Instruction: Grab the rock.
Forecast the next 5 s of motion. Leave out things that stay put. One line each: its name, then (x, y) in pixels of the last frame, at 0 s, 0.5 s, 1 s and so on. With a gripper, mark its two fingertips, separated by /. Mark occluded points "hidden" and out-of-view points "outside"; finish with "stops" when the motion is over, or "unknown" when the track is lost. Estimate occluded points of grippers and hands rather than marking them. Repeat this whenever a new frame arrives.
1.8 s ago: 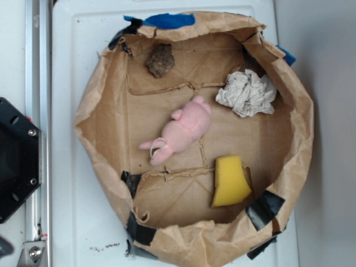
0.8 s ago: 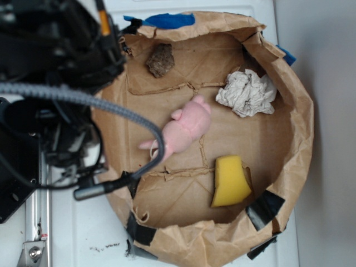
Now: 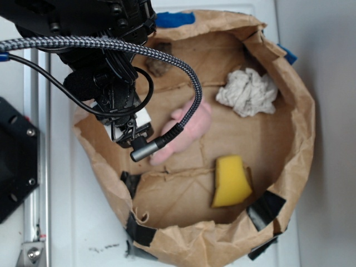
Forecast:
robot's right gripper: (105, 61)/(136, 127) (128, 52)/(162, 110) (160, 59)/(199, 108) (177, 75)/(218, 119) (158, 92)/(196, 134) (141, 96)/(177, 138) (132, 77)/(163, 123) (125, 69)/(157, 113) (148, 38)/(185, 79) (157, 30)/(194, 71) (156, 34)/(194, 73)

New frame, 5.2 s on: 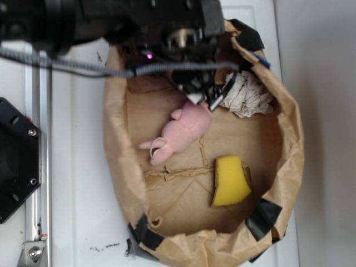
robot's right gripper: (155, 49)/(194, 86) (164, 72)/(203, 109) (154, 57)/(195, 91) (139, 57)/(181, 88) (133, 58)/(175, 86) (152, 47)/(194, 72) (157, 44)/(198, 69) (155, 45)/(197, 69) (149, 50)/(192, 73) (143, 57)/(187, 80) (140, 61)/(183, 81)

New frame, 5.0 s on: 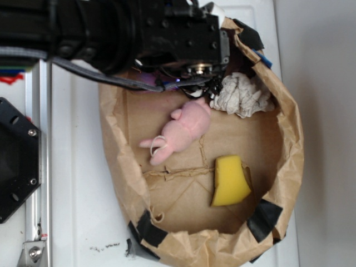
robot's right gripper: (140, 61)/(183, 81) (148, 58)/(188, 77) (160, 61)/(184, 73) (160, 62)/(186, 74) (148, 57)/(189, 75) (144, 57)/(188, 75) (147, 53)/(192, 68) (152, 53)/(195, 67) (158, 53)/(195, 66) (161, 53)/(192, 63) (160, 54)/(190, 69)

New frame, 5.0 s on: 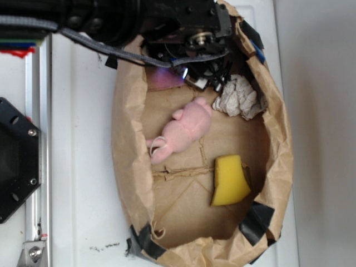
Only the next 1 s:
robot's right gripper: (160, 54)/(190, 69) (185, 60)/(212, 88) (196, 71)/(213, 112)

